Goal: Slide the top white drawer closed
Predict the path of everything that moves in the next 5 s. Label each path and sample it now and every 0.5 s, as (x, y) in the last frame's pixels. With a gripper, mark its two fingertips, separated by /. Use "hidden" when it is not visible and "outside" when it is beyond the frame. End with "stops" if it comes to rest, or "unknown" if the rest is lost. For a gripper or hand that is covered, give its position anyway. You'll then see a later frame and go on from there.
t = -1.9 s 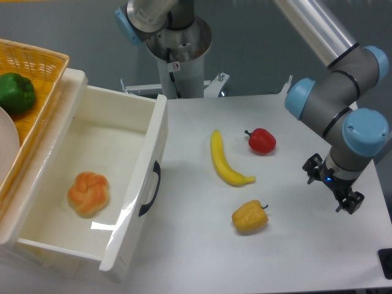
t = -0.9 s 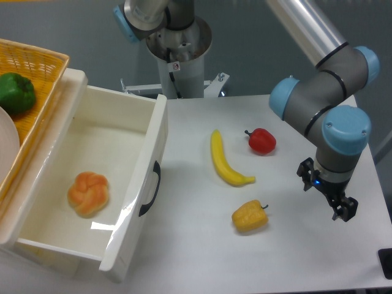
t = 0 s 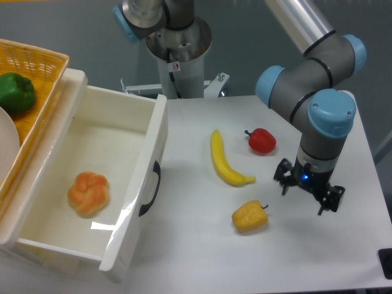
white drawer with black handle: (93, 179) (93, 179) (93, 179) (93, 179) (93, 179) (93, 179) (93, 179) (93, 179) (93, 179) (89, 178) (82, 176)
knotted bread roll: (88, 194) (88, 194) (88, 194) (88, 194) (88, 194) (88, 194) (88, 194) (88, 194) (88, 194) (85, 193) (79, 192)
gripper: (319, 209)/(285, 191) (284, 223)/(270, 218) (267, 229)/(263, 228) (236, 240)/(236, 240) (217, 234)/(217, 234) (188, 197)/(188, 197) (180, 195)/(180, 195) (169, 191)/(169, 191) (160, 185)/(160, 185) (154, 182)/(154, 182) (148, 179)/(148, 179)

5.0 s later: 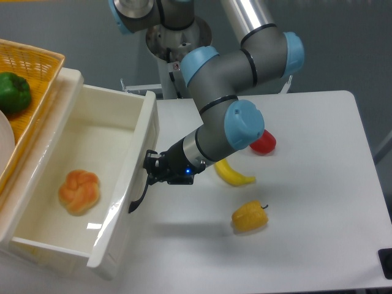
white drawer with black handle: (82, 176) (73, 173) (62, 170) (50, 167) (42, 165) (33, 163) (27, 162) (22, 162) (18, 161) stops
knotted bread roll: (79, 192) (71, 189) (61, 187) (50, 184) (42, 182) (34, 180) hidden hidden hidden hidden hidden
gripper: (148, 179)/(148, 179) (141, 177)/(141, 177) (130, 173)/(130, 173) (118, 170)/(118, 170) (109, 168)/(109, 168) (102, 166)/(102, 166) (96, 163)/(96, 163) (90, 163)/(90, 163) (88, 161)/(88, 161) (91, 162)/(91, 162) (129, 167)/(128, 167)

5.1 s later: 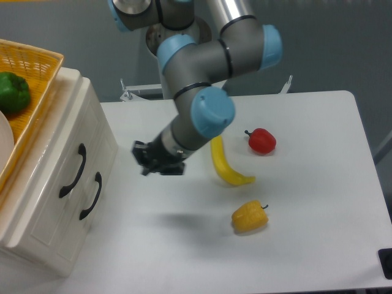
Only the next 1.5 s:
white drawer with black handle: (18, 161) (18, 161) (18, 161) (29, 163)
gripper: (142, 170)/(140, 169) (202, 182)/(190, 179) (266, 202)/(232, 193) (305, 205)/(273, 187)

